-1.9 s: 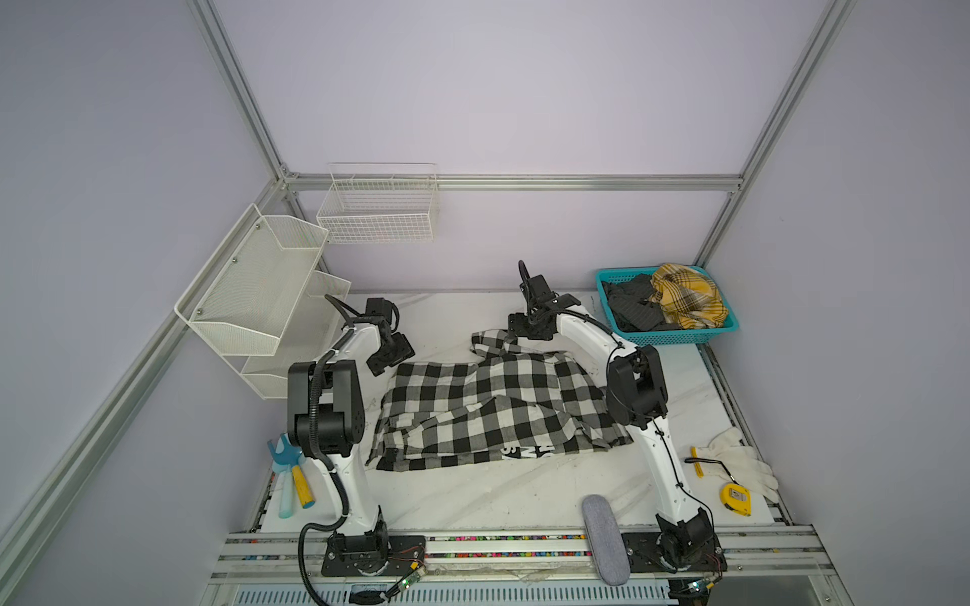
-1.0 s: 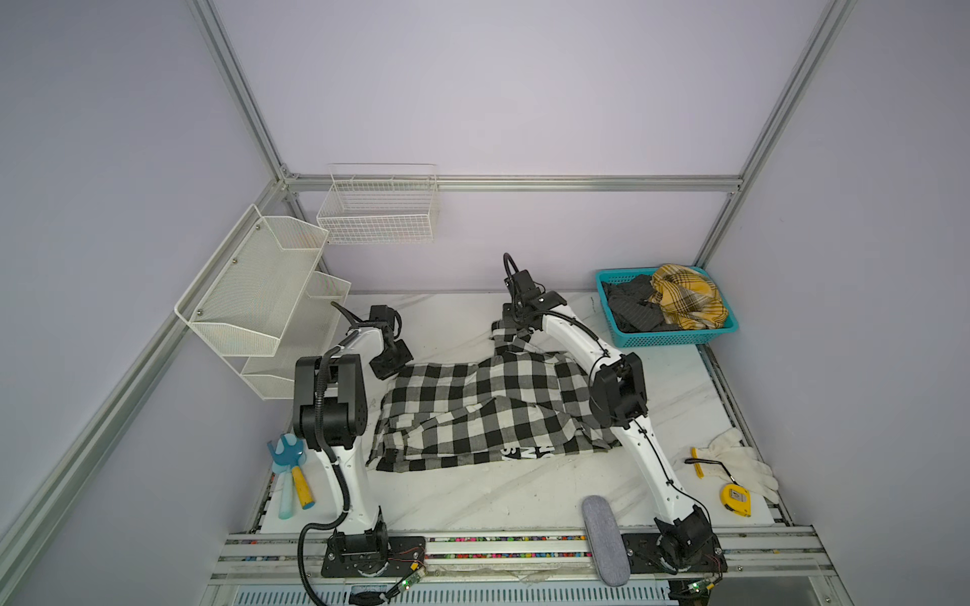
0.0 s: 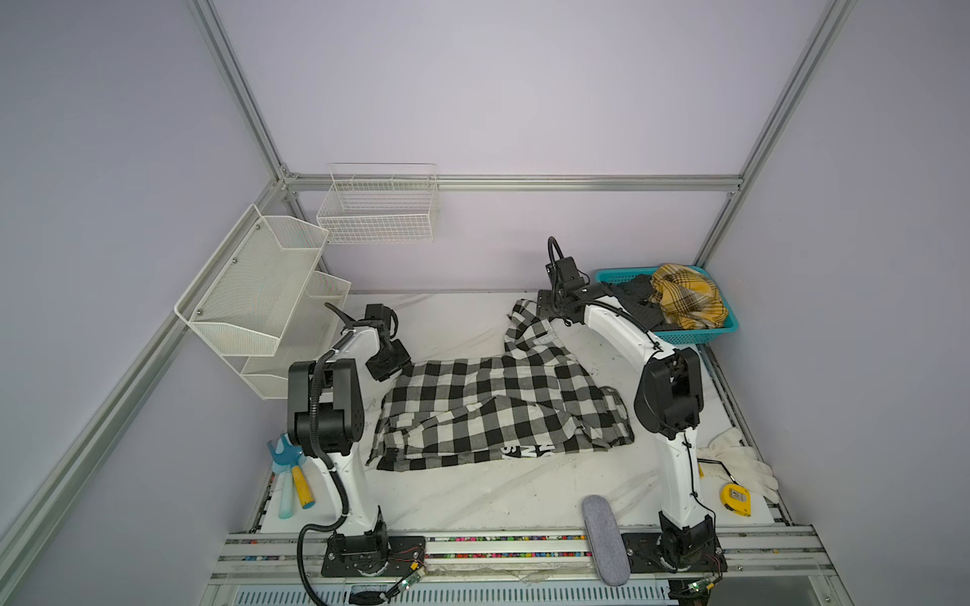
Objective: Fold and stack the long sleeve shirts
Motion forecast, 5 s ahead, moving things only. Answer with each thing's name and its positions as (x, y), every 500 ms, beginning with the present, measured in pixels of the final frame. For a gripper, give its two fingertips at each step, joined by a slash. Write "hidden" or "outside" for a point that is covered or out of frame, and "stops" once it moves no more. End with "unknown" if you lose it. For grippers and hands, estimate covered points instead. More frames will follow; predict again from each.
robot's left gripper: (390, 375)/(405, 365) (391, 374)/(405, 364) (393, 378)/(406, 369) (394, 377)/(405, 370) (395, 369)/(408, 360) (405, 364)/(409, 361) (403, 352)/(403, 352) (400, 382)/(400, 382) (396, 395)/(396, 395) (380, 412)/(395, 397) (412, 388)/(419, 381)
robot's right gripper: (541, 304)/(565, 306) (566, 331)/(585, 337) (544, 339)/(563, 339) (543, 338)/(549, 337) (544, 338)/(554, 337) (547, 338)/(548, 338) (554, 346)/(555, 346) (565, 356)/(565, 357) (570, 377)/(570, 377) (564, 371)/(587, 378) (537, 323)/(560, 327)

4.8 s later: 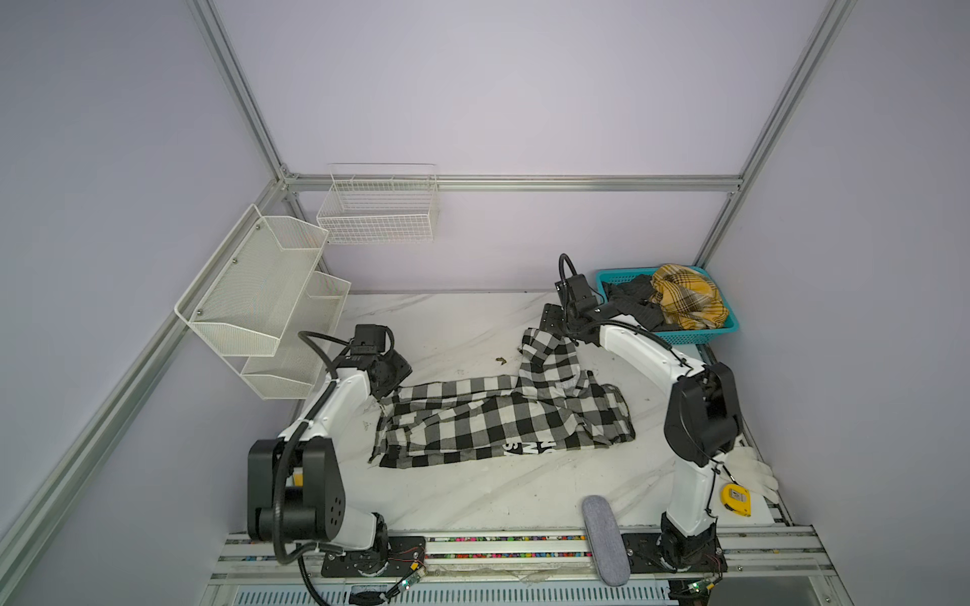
robot's left gripper: (394, 381)/(406, 369) (419, 392)/(422, 390) (418, 412)/(423, 407) (434, 386)/(450, 377) (462, 367)/(478, 356) (514, 353)/(526, 341) (527, 348)/(533, 342) (536, 336)/(536, 336) (532, 323)/(533, 323) (518, 347)/(526, 340) (516, 352)/(523, 345)
robot's right gripper: (544, 319)/(569, 325) (542, 333)/(562, 336) (548, 342)/(551, 343) (540, 335)/(550, 337) (521, 342)/(539, 343) (569, 341)/(582, 345) (574, 356)/(585, 360) (588, 351)/(598, 355) (587, 356)/(597, 361) (586, 369)/(597, 373) (586, 370)/(597, 375)

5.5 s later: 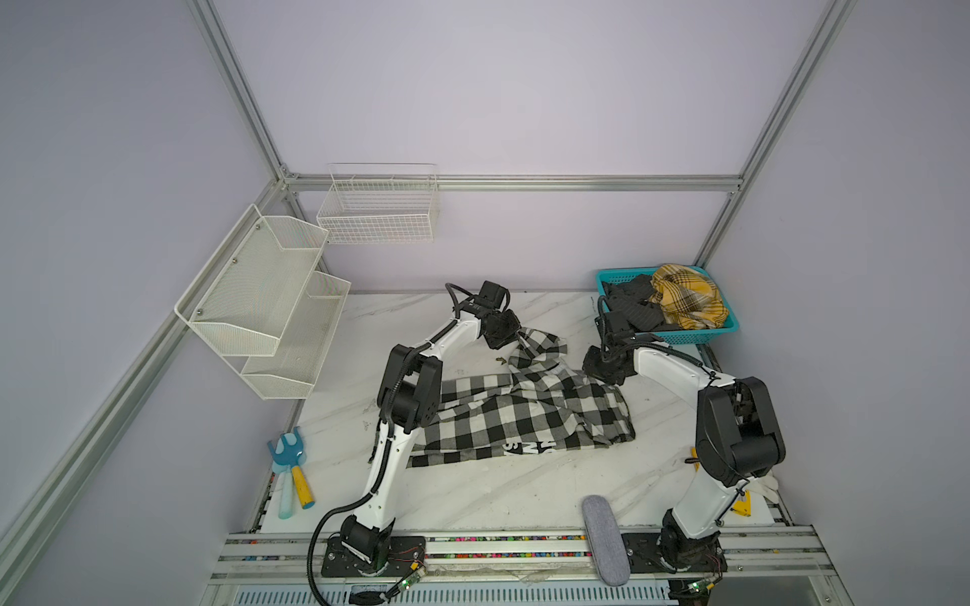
robot's left gripper: (519, 336)/(520, 335) (517, 347)/(524, 342) (523, 342)/(523, 342) (534, 312)/(534, 311) (500, 381)/(500, 381) (478, 408)/(478, 408) (470, 408)/(471, 408) (426, 410)/(426, 410) (417, 416)/(417, 416) (411, 407)/(411, 407) (408, 405)/(408, 405)
robot's right gripper: (586, 370)/(596, 375) (586, 370)/(596, 375) (586, 370)/(596, 374) (584, 354)/(603, 364) (581, 351)/(602, 364) (579, 378)/(592, 386) (579, 389)/(580, 390) (585, 389)/(585, 389) (581, 397)/(581, 397) (576, 402)/(576, 402) (566, 409)/(567, 409)

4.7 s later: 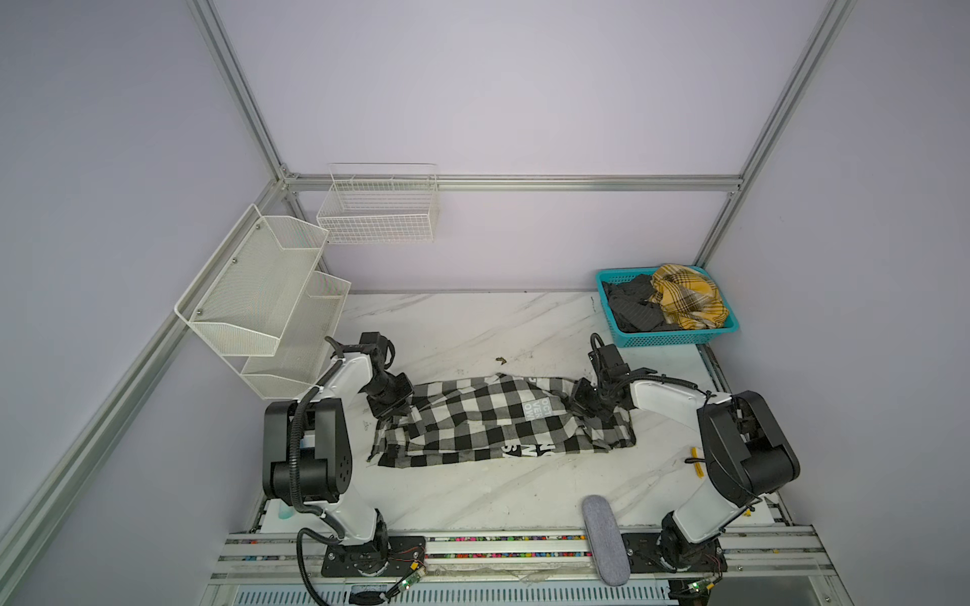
black and white checked shirt: (502, 420) (496, 420) (493, 420) (493, 420) (491, 409) (531, 414) (547, 414) (542, 405) (517, 388) stops
robot's left gripper: (410, 411)/(411, 411) (406, 401)/(406, 401) (399, 410)/(401, 409) (385, 397)/(403, 389) (410, 407)/(412, 406) (479, 439)/(488, 437) (486, 407)/(495, 405) (508, 413)/(516, 412) (475, 409)/(486, 404) (445, 420)/(467, 409) (463, 453)/(481, 443)
robot's right gripper: (571, 408)/(571, 408) (569, 406)/(569, 407) (557, 406)/(569, 414) (552, 426)/(563, 428) (557, 420)/(565, 422) (554, 351)/(570, 356) (561, 384)/(575, 388) (550, 372)/(563, 375) (520, 358)/(537, 361) (550, 385)/(572, 390) (555, 440)/(570, 444)

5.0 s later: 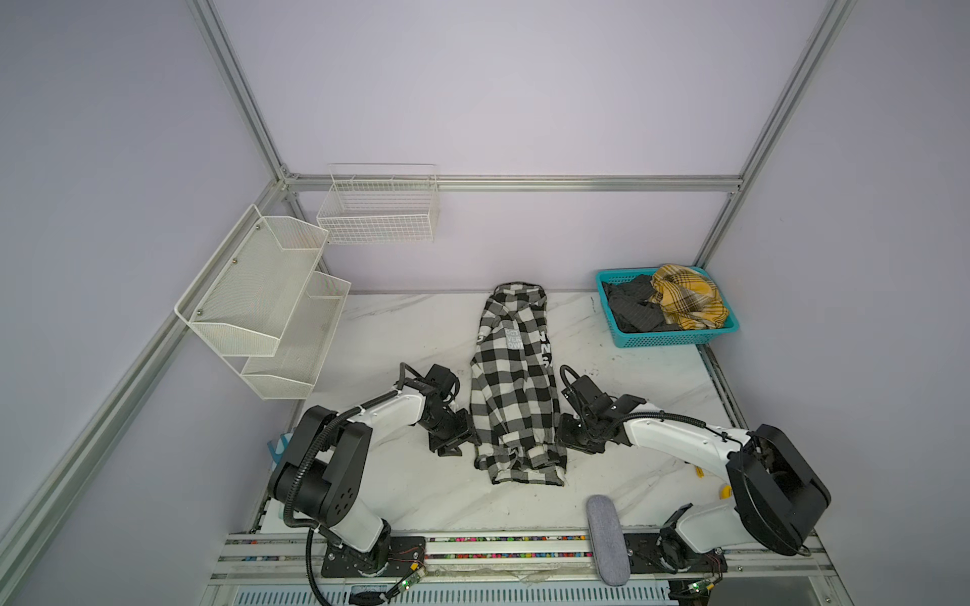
black and white checked shirt: (517, 388) (515, 389) (515, 389) (515, 389) (515, 389) (516, 391) (520, 401) (521, 356) (519, 345) (518, 344) (516, 373)
robot's left gripper: (463, 453)/(481, 443) (475, 454)/(490, 445) (481, 456)/(489, 451) (487, 456)/(487, 456) (487, 456)/(487, 456) (490, 461)/(490, 460) (490, 468)/(490, 468) (503, 368)/(504, 368) (483, 344)/(501, 327) (507, 345)/(512, 342) (503, 392)/(506, 390)
robot's right gripper: (555, 440)/(570, 444) (549, 451)/(560, 456) (547, 452)/(556, 457) (546, 453)/(558, 459) (546, 457)/(557, 462) (554, 460)/(554, 461) (561, 468)/(561, 469) (552, 360)/(552, 360) (547, 317)/(565, 328) (521, 349)/(528, 351) (523, 392)/(530, 393)

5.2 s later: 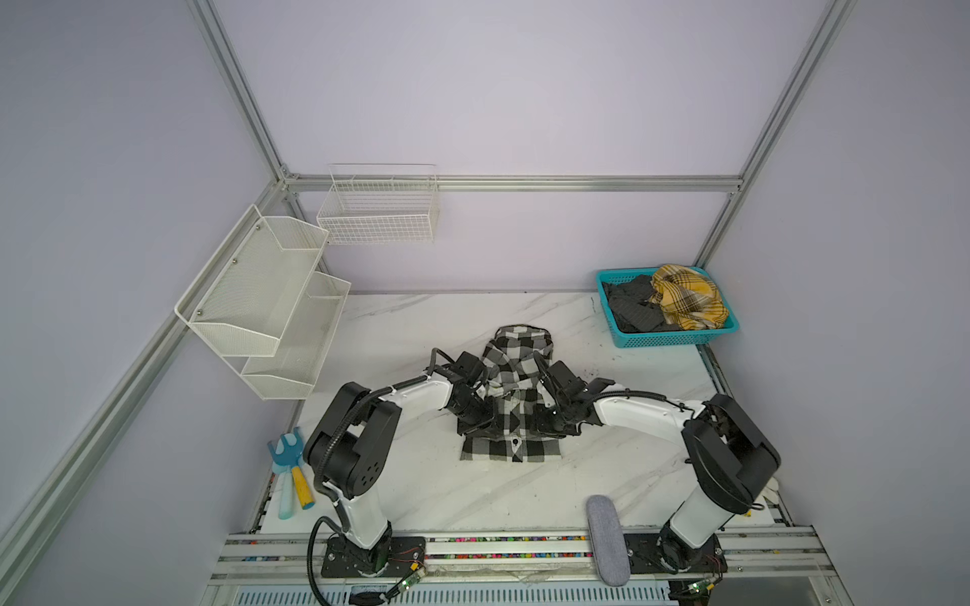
robot's left gripper: (497, 433)/(502, 431) (492, 399)/(504, 393) (490, 387)/(506, 377) (487, 385)/(492, 382) (484, 400)/(487, 397) (468, 383)/(485, 371) (462, 436)/(470, 430) (474, 442)/(478, 439) (461, 443)/(480, 429) (445, 452)/(467, 437) (443, 467)/(465, 449)
robot's right gripper: (532, 429)/(539, 430) (533, 405)/(540, 407) (538, 387)/(546, 389) (541, 381)/(547, 383) (537, 392)/(542, 393) (537, 395)/(559, 399) (535, 447)/(545, 448) (535, 447)/(545, 449) (537, 419)/(555, 422) (554, 422)/(574, 426) (553, 437)/(571, 441)

